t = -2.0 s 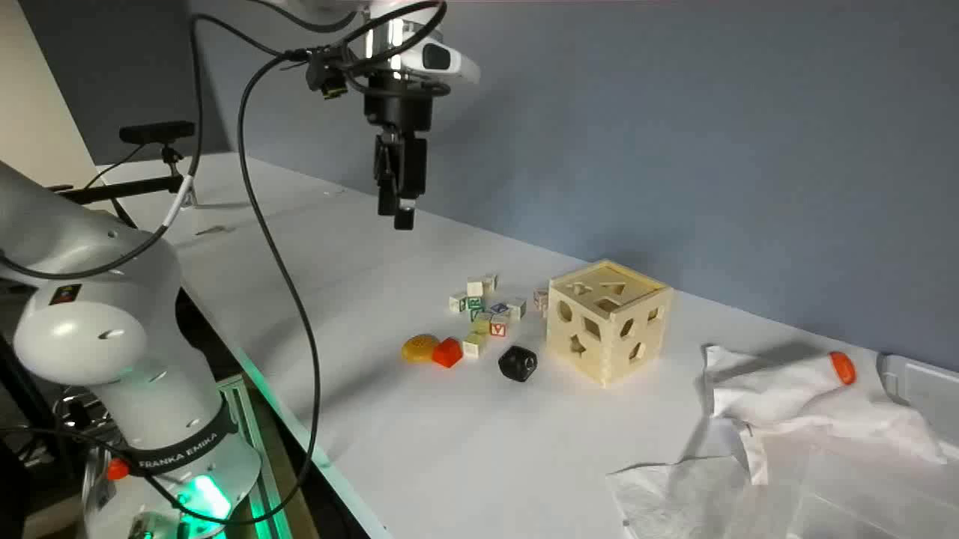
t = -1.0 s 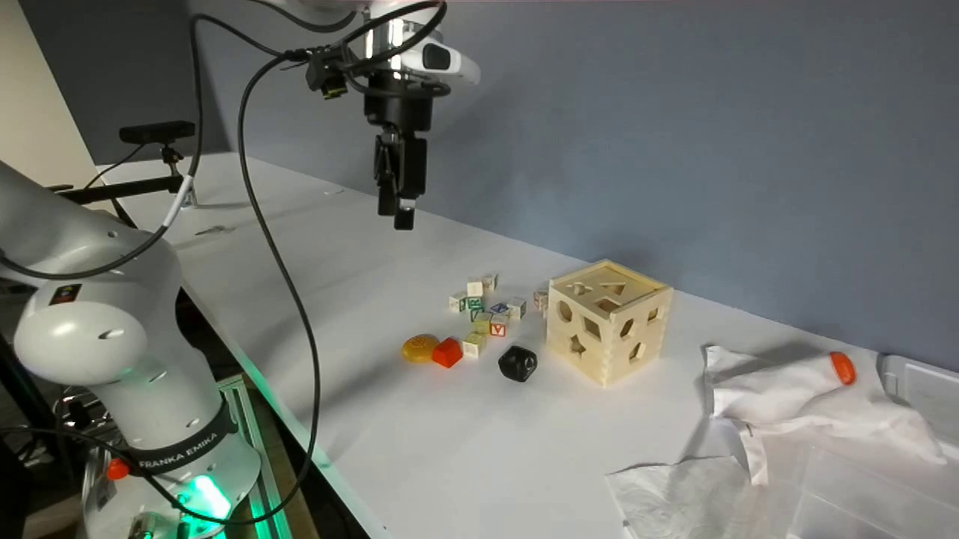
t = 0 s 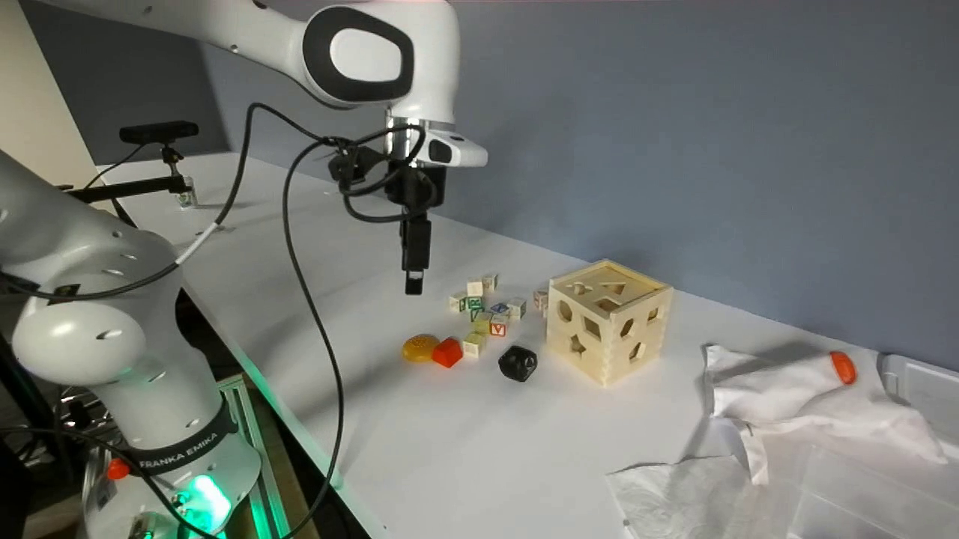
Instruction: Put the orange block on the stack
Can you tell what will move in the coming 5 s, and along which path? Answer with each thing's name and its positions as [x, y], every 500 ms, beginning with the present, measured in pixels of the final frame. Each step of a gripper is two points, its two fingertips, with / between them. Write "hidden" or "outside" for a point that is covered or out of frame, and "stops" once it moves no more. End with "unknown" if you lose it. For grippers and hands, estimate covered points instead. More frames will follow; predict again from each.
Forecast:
gripper: [414, 293]/[411, 272] [422, 325]/[436, 298] [406, 332]/[431, 308] [414, 334]/[442, 309] [418, 356]/[453, 334] [427, 362]/[462, 339] [431, 359]/[464, 335] [439, 357]/[461, 341] [450, 353]/[453, 351] [449, 345]/[450, 344] [439, 342]/[453, 331]

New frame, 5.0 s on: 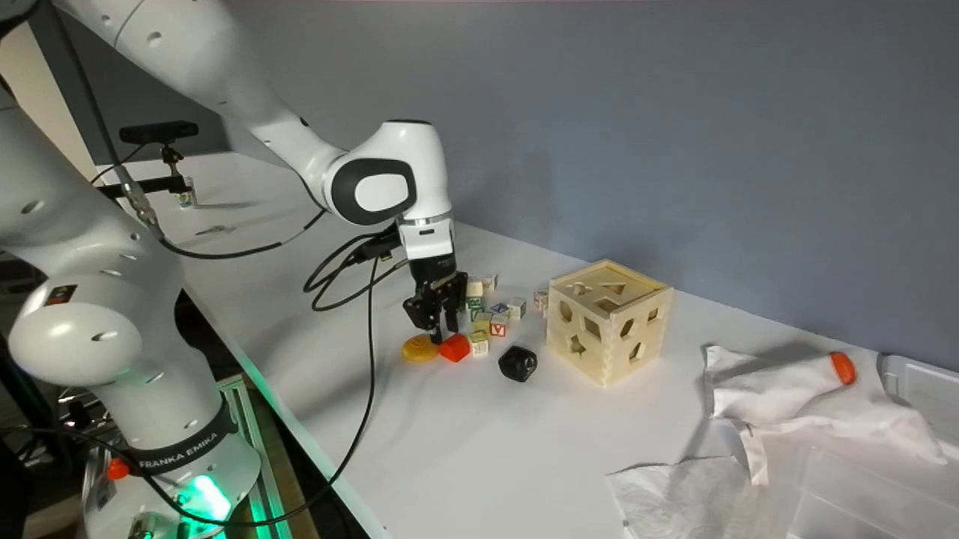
orange block: [454, 347] [454, 347] [454, 347] [455, 347] [445, 326] [448, 278] [454, 260] [457, 262] [461, 263] [466, 263] [472, 262]
gripper: [439, 342]/[453, 331] [437, 345]/[464, 321] [434, 354]/[462, 330] [444, 355]/[458, 342] [440, 337]/[451, 325] [444, 281]/[447, 269] [448, 267]/[450, 255] [444, 277]/[445, 266] [457, 272]/[456, 261] [464, 269]/[463, 258] [469, 270]/[468, 259]

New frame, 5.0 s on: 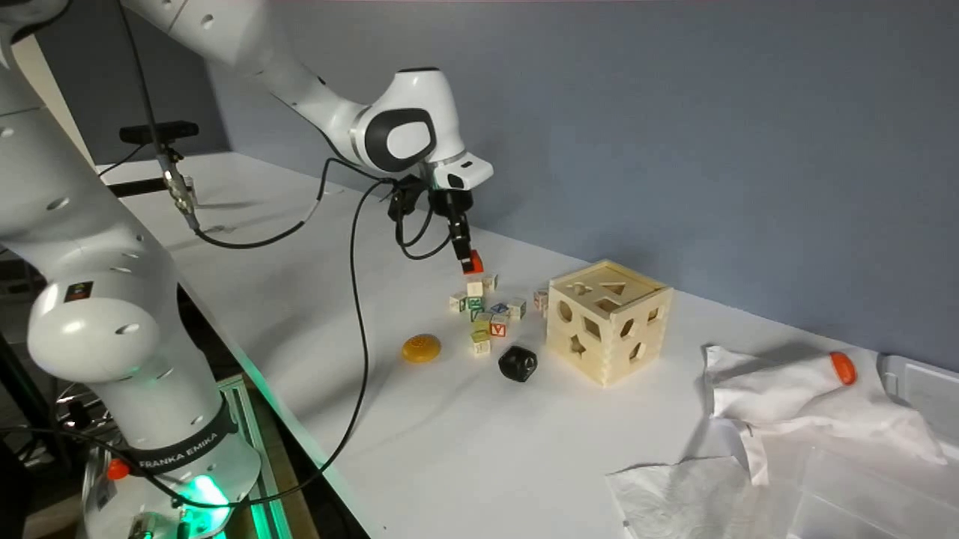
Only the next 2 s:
gripper: [469, 270]/[468, 259] [471, 274]/[470, 264] [469, 277]/[467, 258] [459, 266]/[456, 246] [431, 227]/[416, 209]

